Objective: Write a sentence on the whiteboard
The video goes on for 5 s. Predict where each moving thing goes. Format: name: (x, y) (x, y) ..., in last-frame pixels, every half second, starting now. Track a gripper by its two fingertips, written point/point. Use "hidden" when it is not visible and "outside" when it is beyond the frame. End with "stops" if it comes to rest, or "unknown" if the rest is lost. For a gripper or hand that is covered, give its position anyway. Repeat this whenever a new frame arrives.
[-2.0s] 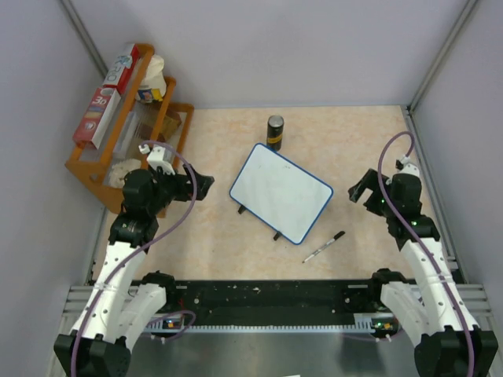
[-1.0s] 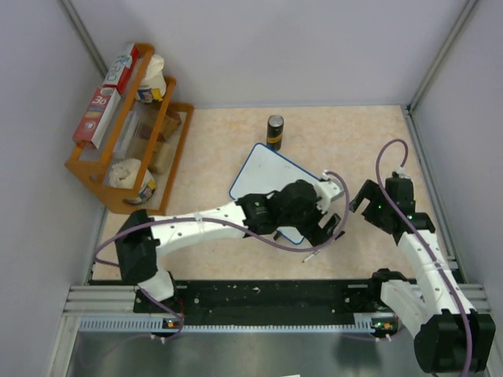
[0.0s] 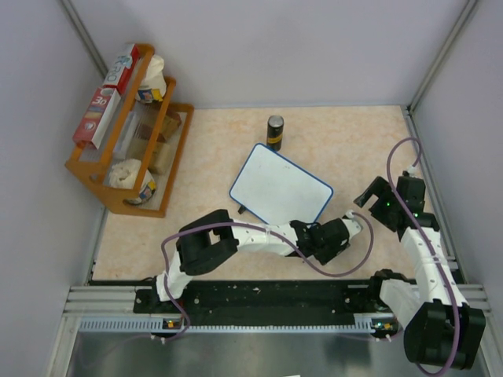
white marker with black cap: (324, 247) (320, 248) (318, 230) (282, 199) (269, 188) (274, 186) (279, 184) (279, 192) stops
robot's left gripper: (322, 245)/(329, 255) (324, 251)/(324, 251) (325, 230)/(325, 230) (277, 197)/(277, 197) (268, 190)/(268, 190) (268, 190)/(270, 192) (276, 199)/(276, 199) (276, 205)/(276, 205) (277, 208)/(277, 209) stops
robot's right gripper: (356, 201)/(378, 217) (355, 198)/(377, 214) (362, 168)/(386, 177) (321, 170)/(334, 171) (273, 182)/(280, 181) (267, 182)/(267, 182) (276, 177)/(276, 177) (277, 191)/(284, 185) (272, 194)/(274, 191) (274, 198)/(276, 195) (275, 196)/(275, 195)

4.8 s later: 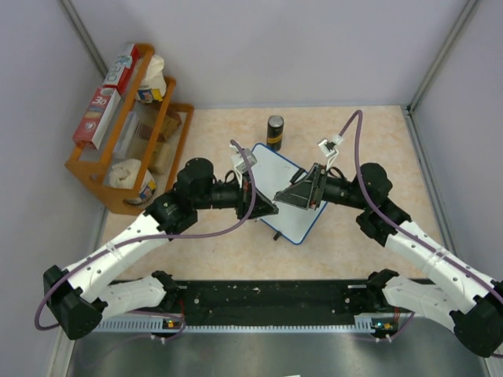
white marker with black cap: (280, 195) (283, 195) (285, 192) (300, 182) (321, 179) (341, 184) (353, 187) (353, 187) (350, 186) (346, 185) (344, 185)
robot's left gripper: (277, 208)/(278, 209) (271, 203)/(279, 214) (239, 222)/(253, 232) (223, 240)/(240, 244) (257, 246)/(260, 247) (273, 235)/(273, 235) (299, 242)/(299, 242) (312, 246)/(312, 246) (265, 228)/(282, 234) (242, 235)/(260, 239) (254, 225)/(267, 227)
robot's right gripper: (275, 196)/(276, 194) (276, 196)/(276, 196) (284, 192)/(285, 192) (285, 178)/(286, 178) (327, 178)/(327, 178) (345, 187)/(346, 187) (350, 185)/(351, 185) (351, 185)/(352, 185) (346, 185)/(347, 185) (341, 184)/(342, 184) (340, 183)/(342, 183)

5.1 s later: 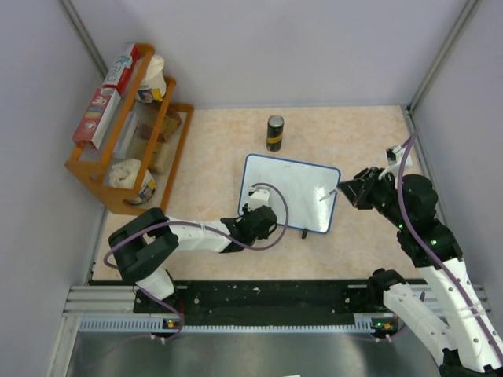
blue-framed whiteboard: (289, 194) (288, 194) (291, 208) (293, 210) stops
white marker with black cap: (344, 185) (344, 185) (344, 188) (343, 189) (343, 189) (343, 201) (341, 211) (337, 215) (332, 220) (321, 199) (318, 188)
robot's left gripper: (257, 224)/(266, 226) (260, 228)/(263, 229) (264, 245)/(268, 246) (268, 257)/(281, 260) (271, 261)/(284, 265) (263, 253)/(285, 263) (245, 236)/(270, 244) (235, 239)/(259, 243) (226, 220)/(248, 221) (224, 205)/(243, 207) (223, 194)/(239, 198)
robot's right gripper: (340, 183)/(342, 183) (341, 184)/(342, 184) (340, 186)/(342, 186) (341, 187)/(342, 187) (340, 188)/(341, 188) (340, 191)/(341, 191) (340, 220)/(341, 219) (337, 238)/(338, 238) (331, 225)/(331, 225) (318, 198)/(319, 198) (312, 184)/(312, 183)

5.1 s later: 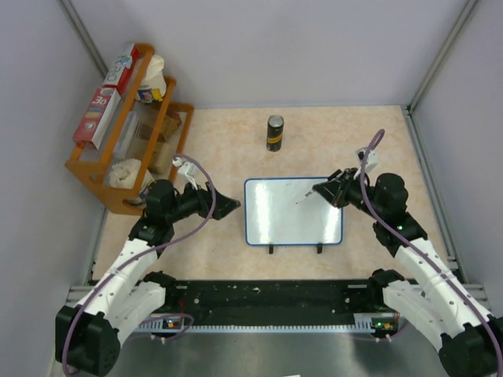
white marker with black cap: (318, 187) (321, 192) (321, 197) (320, 197) (316, 196) (303, 193) (281, 191) (272, 189) (271, 187) (272, 188) (274, 191)
robot's left gripper: (223, 198)/(239, 202) (229, 197)/(242, 201) (245, 188)/(251, 192) (251, 188)/(253, 190) (252, 192)/(252, 192) (249, 198)/(249, 198) stops
robot's right gripper: (315, 185)/(316, 185) (318, 192)/(319, 192) (318, 195)/(318, 195) (316, 197)/(317, 197) (316, 195)/(316, 194) (298, 194)/(299, 194) (274, 192)/(275, 192) (267, 187)/(268, 186) (266, 185)/(267, 184) (268, 187)/(269, 187) (269, 190)/(270, 189)

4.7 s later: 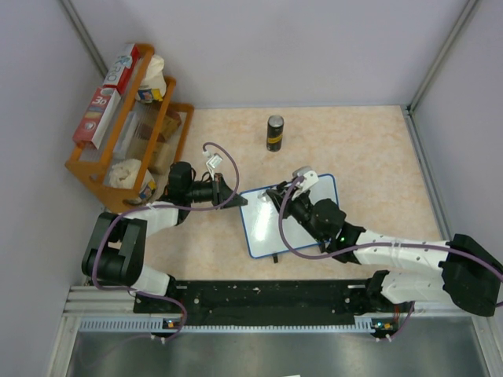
white marker with black cap: (273, 190) (275, 192) (277, 192) (277, 191) (277, 191) (276, 190) (276, 190) (277, 193) (279, 198) (280, 196) (280, 195)
robot's right gripper: (268, 189)/(269, 188) (271, 191)/(272, 190) (273, 192)/(274, 191) (273, 189)/(275, 189) (272, 187)/(274, 186) (272, 187)/(273, 186) (271, 190)/(272, 189) (272, 192)/(273, 192) (274, 199)/(275, 198) (276, 195)/(277, 195) (276, 193)/(277, 193)

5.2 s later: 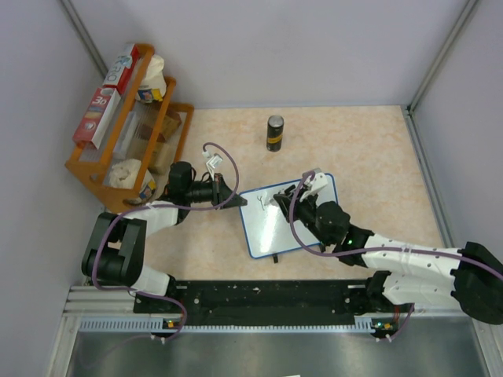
white marker with black cap: (280, 195) (280, 197) (280, 195) (281, 192) (283, 189) (287, 186) (287, 192) (287, 193) (290, 196) (291, 194) (292, 190)
robot's right gripper: (277, 194)/(278, 193) (276, 195)/(277, 195) (280, 196)/(281, 195) (279, 190)/(280, 190) (277, 191)/(279, 191) (285, 184)/(286, 183) (284, 190)/(285, 190) (285, 191)/(286, 191) (286, 195)/(287, 195) (288, 194)/(289, 193) (289, 188)/(290, 188)

